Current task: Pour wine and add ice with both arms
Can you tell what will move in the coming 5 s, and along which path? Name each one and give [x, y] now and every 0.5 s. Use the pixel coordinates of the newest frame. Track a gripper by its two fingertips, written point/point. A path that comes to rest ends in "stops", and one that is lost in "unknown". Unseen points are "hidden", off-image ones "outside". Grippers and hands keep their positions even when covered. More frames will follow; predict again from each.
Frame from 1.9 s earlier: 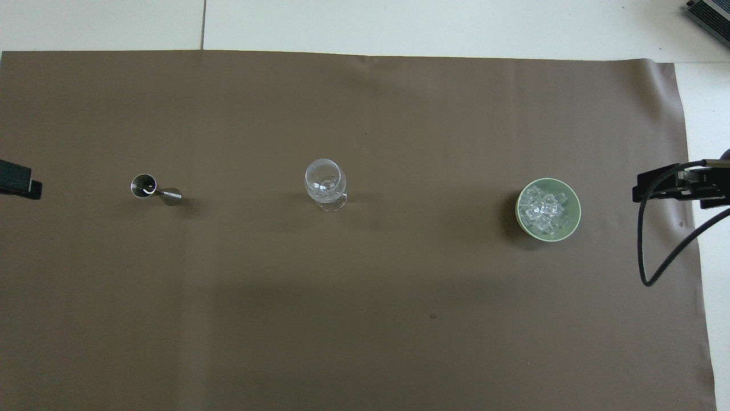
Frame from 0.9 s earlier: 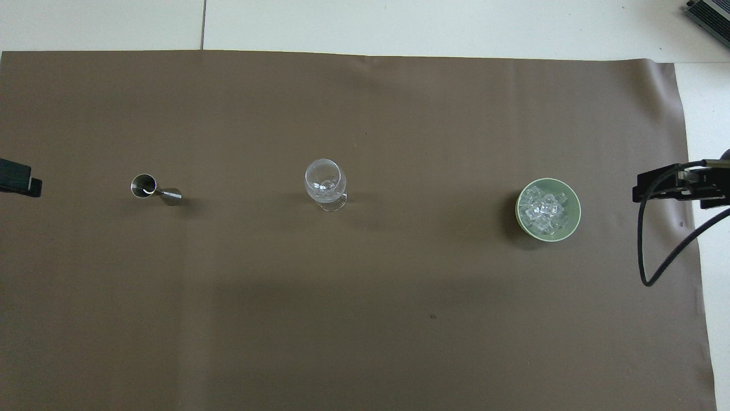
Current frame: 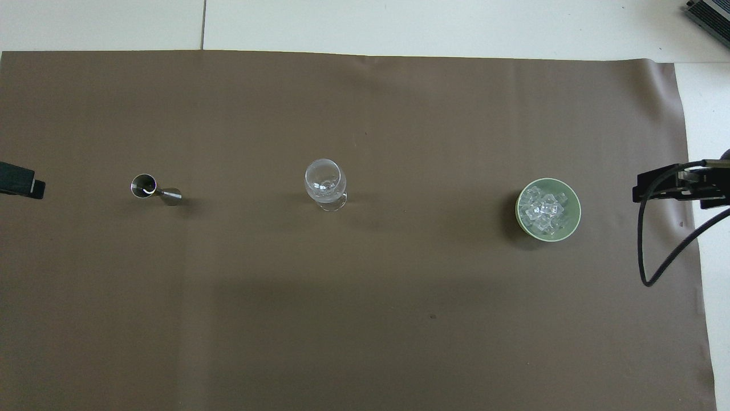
robot's left gripper: [36, 190]/outside [34, 187]/outside [31, 187]/outside [31, 187]/outside [31, 187]/outside [33, 187]/outside [30, 178]/outside [42, 137]/outside [61, 116]/[17, 141] [63, 116]/[45, 164] [67, 117]/[63, 168]

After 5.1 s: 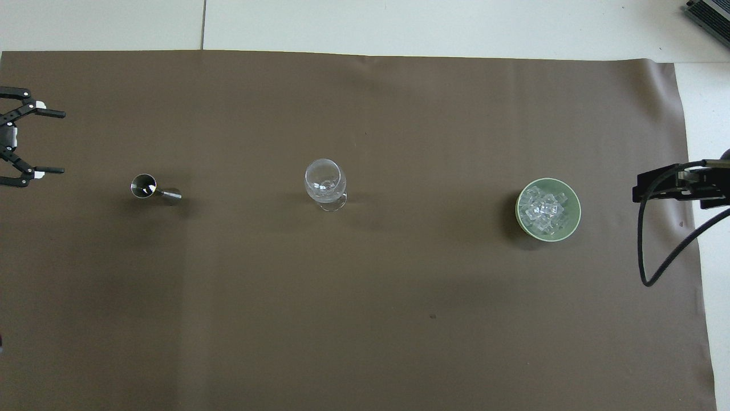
robot's left gripper: [63, 117]/[62, 168] [62, 126]/[67, 175] [73, 152]/[79, 194] [86, 161]/[92, 203] [111, 180]/[116, 220] [127, 178]/[134, 218] [139, 179]/[147, 218] [149, 178]/[160, 217] [154, 177]/[166, 216] [157, 179]/[170, 214] [163, 178]/[175, 208]

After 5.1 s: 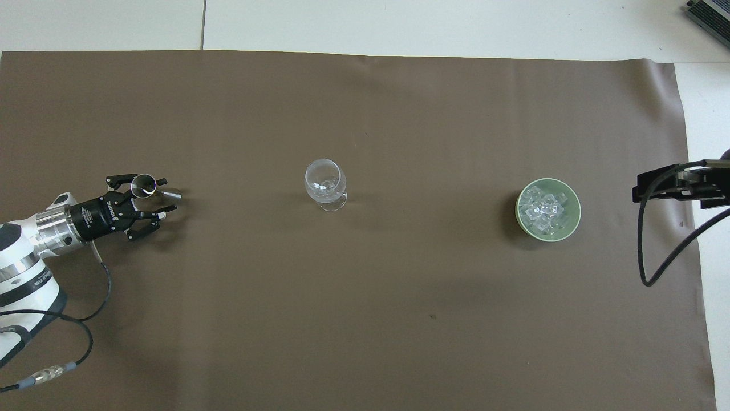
steel jigger: [156, 191] [156, 191] [156, 192] [155, 192] [148, 184] [125, 164] [126, 155] [143, 151] [225, 152] [260, 160] [273, 165]
robot's left gripper: [164, 179]/[175, 206] [160, 180]/[169, 201] [161, 184]/[166, 195] [161, 186]/[164, 194] [158, 182]/[161, 191] [132, 159]/[136, 168] [137, 150]/[141, 161] [184, 143]/[188, 154] [229, 150]/[233, 161] [263, 160]/[267, 172] [272, 159]/[277, 170]

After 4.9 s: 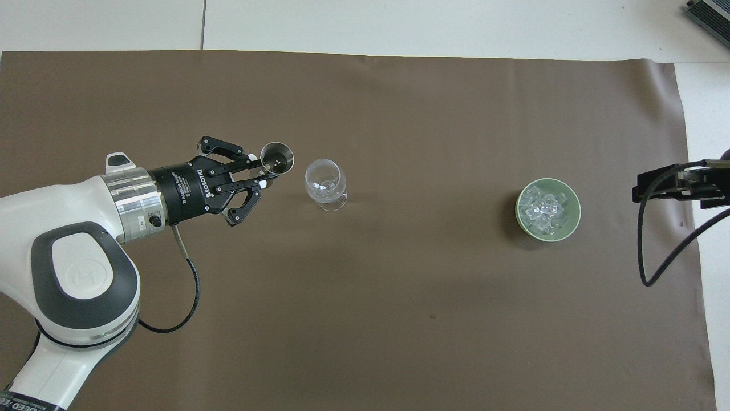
steel jigger: [271, 163] [277, 169] [280, 167] [286, 163] [289, 164] [292, 167] [290, 165] [283, 160] [287, 160] [287, 155] [287, 151]
robot's left gripper: [271, 158]/[276, 170] [275, 162]/[279, 173] [280, 157]/[283, 169] [279, 156]/[281, 167] [281, 155]/[282, 166] [285, 157]/[285, 169] [279, 152]/[278, 163] [276, 150]/[274, 161] [279, 149]/[276, 160] [283, 144]/[279, 155] [281, 141]/[276, 151]

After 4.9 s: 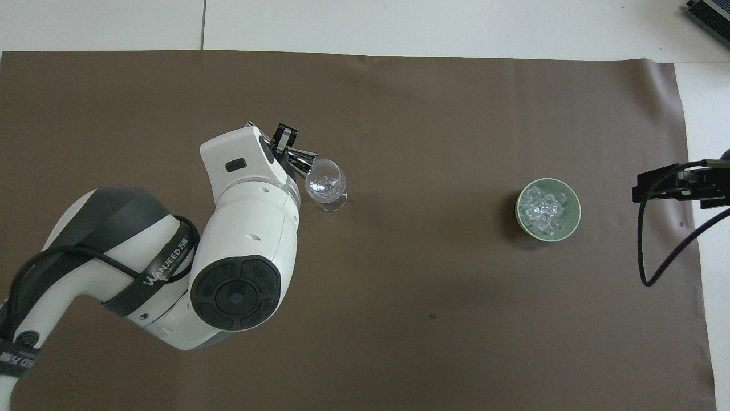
steel jigger: [286, 152] [290, 147] [292, 145] [292, 145] [293, 144] [298, 150] [294, 155] [289, 155] [281, 156] [259, 159] [244, 160]
robot's left gripper: [280, 141]/[275, 151] [286, 135]/[281, 145] [286, 136]/[281, 145] [286, 136]/[280, 145] [288, 133]/[281, 143] [295, 141]/[289, 151] [286, 143]/[281, 154] [284, 146]/[280, 156] [277, 145]/[275, 157] [245, 149]/[243, 161] [214, 151]/[213, 163]

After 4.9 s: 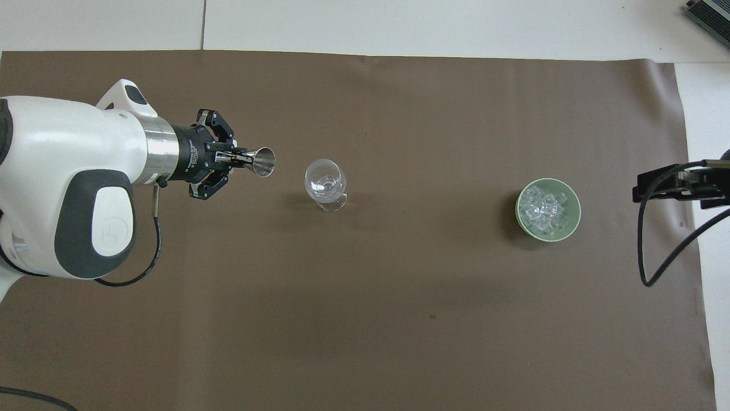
steel jigger: [249, 160] [204, 157] [150, 163] [118, 162] [85, 168] [72, 166] [77, 167] [92, 173] [102, 177] [103, 182] [103, 185]
robot's left gripper: [217, 151]/[216, 163] [175, 153]/[176, 165] [131, 166]/[133, 177] [121, 157]/[123, 167] [92, 164]/[95, 172] [80, 163]/[84, 171] [91, 167]/[95, 176] [102, 172]/[106, 181] [110, 175]/[113, 184] [112, 180]/[115, 188] [110, 181]/[114, 190]
robot's right gripper: [701, 201]/[637, 195] [701, 201]/[637, 195] [701, 201]/[637, 195] [702, 201]/[638, 195] [684, 186]/[623, 180] [640, 185]/[585, 183] [601, 191]/[553, 195] [576, 200]/[534, 208] [574, 203]/[535, 212] [571, 203]/[534, 211] [563, 204]/[537, 210]

